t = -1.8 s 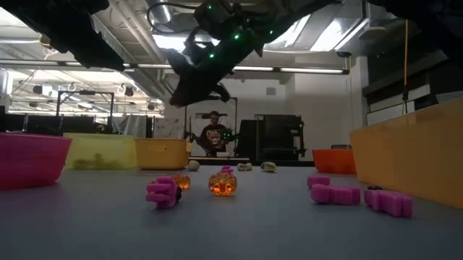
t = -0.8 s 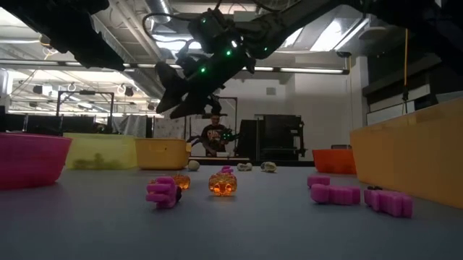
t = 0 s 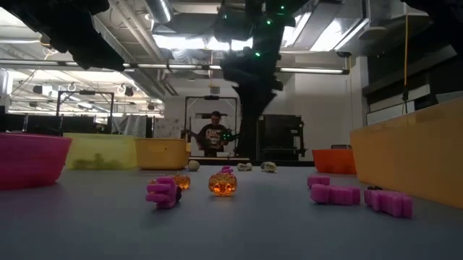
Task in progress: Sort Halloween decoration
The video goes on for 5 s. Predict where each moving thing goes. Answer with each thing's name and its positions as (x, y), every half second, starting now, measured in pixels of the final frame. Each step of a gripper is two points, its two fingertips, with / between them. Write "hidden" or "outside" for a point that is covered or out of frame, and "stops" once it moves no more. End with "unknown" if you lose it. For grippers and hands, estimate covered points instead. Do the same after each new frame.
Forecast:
robot's right gripper: (244, 123)/(253, 122) (259, 144)/(268, 143) (259, 162)/(269, 160) (262, 172)/(272, 170) (259, 171)/(269, 170) (260, 171)/(270, 170) (263, 171)/(268, 170) (272, 154)/(276, 153) (302, 130)/(304, 129) (329, 131)/(328, 127) (330, 133)/(329, 129)

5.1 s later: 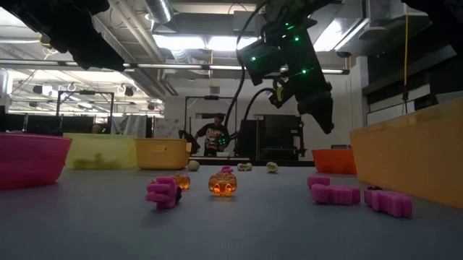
translucent orange pumpkin: (180, 182) (180, 182) (180, 182) (180, 182) (180, 182) (180, 182) (180, 182) (180, 182) (191, 170) (259, 82) (378, 44)
translucent orange pumpkin: (161, 188) (161, 188) (161, 188) (161, 188) (156, 186) (152, 188) stops
robot's left gripper: (125, 68)/(122, 62) (154, 24)/(144, 11) (185, 75)/(168, 59) (191, 145)/(174, 142) (204, 168)/(188, 169) (189, 185)/(174, 189) (186, 186)/(176, 189) (185, 186)/(178, 188) (194, 179)/(188, 179) (261, 93)/(261, 87) (381, 39)/(390, 30)
robot's right gripper: (329, 133)/(328, 129) (329, 135)/(328, 127) (320, 139)/(320, 130) (315, 140)/(317, 131) (315, 140)/(317, 131) (315, 140)/(317, 131) (320, 138)/(321, 129) (315, 116)/(316, 109) (315, 72)/(315, 69) (304, 50)/(302, 53) (305, 54)/(301, 55)

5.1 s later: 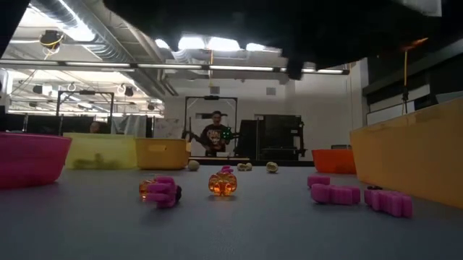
translucent orange pumpkin: (412, 41) (450, 85) hidden hidden hidden hidden hidden hidden hidden hidden hidden
pink toy figure: (318, 182) (318, 182) (318, 182) (318, 182) (318, 182) (318, 182) (318, 182) (319, 182) (320, 181) (198, 92) (125, 39)
robot's left gripper: (414, 32)/(429, 21) (449, 28)/outside outside (353, 18)/(358, 11) (182, 70)/(169, 67) (123, 71)/(105, 63) (126, 69)/(109, 59) (127, 70)/(110, 61) (127, 68)/(110, 58) (115, 31)/(97, 17) (87, 6)/outside
robot's right gripper: (307, 54)/(302, 56) (314, 57)/(308, 57) (314, 56)/(309, 58) (315, 64)/(309, 67) (290, 73)/(283, 86) (312, 121)/(301, 131) (314, 181)/(300, 178) (318, 194)/(312, 191) (314, 192)/(310, 190) (157, 65)/(161, 74) (83, 31)/(93, 40)

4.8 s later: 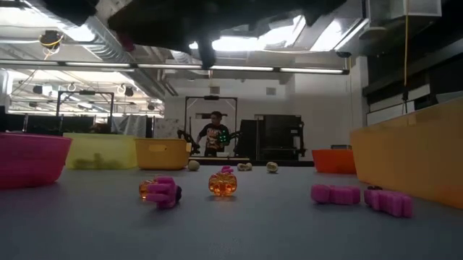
pink toy figure: (335, 194) (335, 194) (335, 194) (335, 194) (335, 194) (335, 194) (335, 194) (335, 194) (335, 194) (334, 194) (324, 189)
robot's right gripper: (111, 25)/(119, 34) (31, 59)/(45, 67) (14, 70)/(47, 85) (6, 74)/(48, 92) (75, 48)/(100, 72) (199, 54)/(209, 94) (305, 99)/(293, 115) (334, 153)/(318, 155) (340, 202)/(324, 191) (340, 210)/(327, 201) (336, 207)/(332, 204)

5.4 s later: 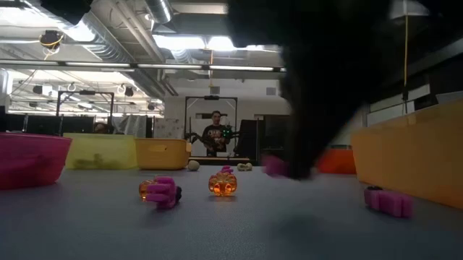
pink toy figure: (287, 168) (94, 27) (69, 20) (59, 28) (59, 28) hidden hidden hidden hidden hidden hidden
robot's left gripper: (86, 7)/outside (86, 7)/outside (87, 5)/outside (87, 4)/outside (87, 4)/outside (87, 4)/outside (87, 4)/outside outside outside (244, 70)/(247, 65) (249, 138)/(253, 137)
robot's right gripper: (292, 178)/(290, 178) (97, 39)/(106, 48) (64, 22)/(72, 31) (55, 24)/(64, 34) (56, 28)/(65, 37) (54, 26)/(67, 39) (46, 18)/(73, 46) outside/(146, 21) outside/(248, 4) (303, 32)/(295, 40) (323, 44)/(314, 49)

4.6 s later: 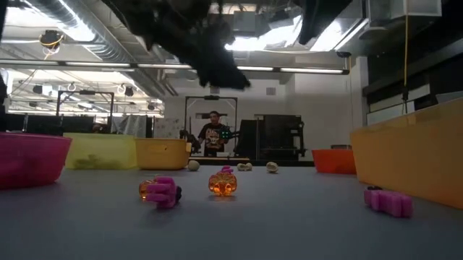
robot's left gripper: (246, 87)/(250, 83) (248, 146)/(252, 145) (246, 160)/(249, 160) (244, 169)/(247, 169) (243, 170)/(245, 171) (243, 171)/(245, 171) (243, 171)/(245, 171) (244, 171)/(244, 171) (243, 159)/(244, 159) (224, 127)/(224, 127) (171, 124)/(171, 124)
robot's right gripper: (310, 36)/(301, 43) (325, 48)/(316, 52) (327, 86)/(320, 87) (324, 101)/(318, 101) (324, 100)/(318, 100) (324, 100)/(318, 100) (324, 100)/(317, 100) (323, 100)/(317, 100) (318, 97)/(312, 98) stops

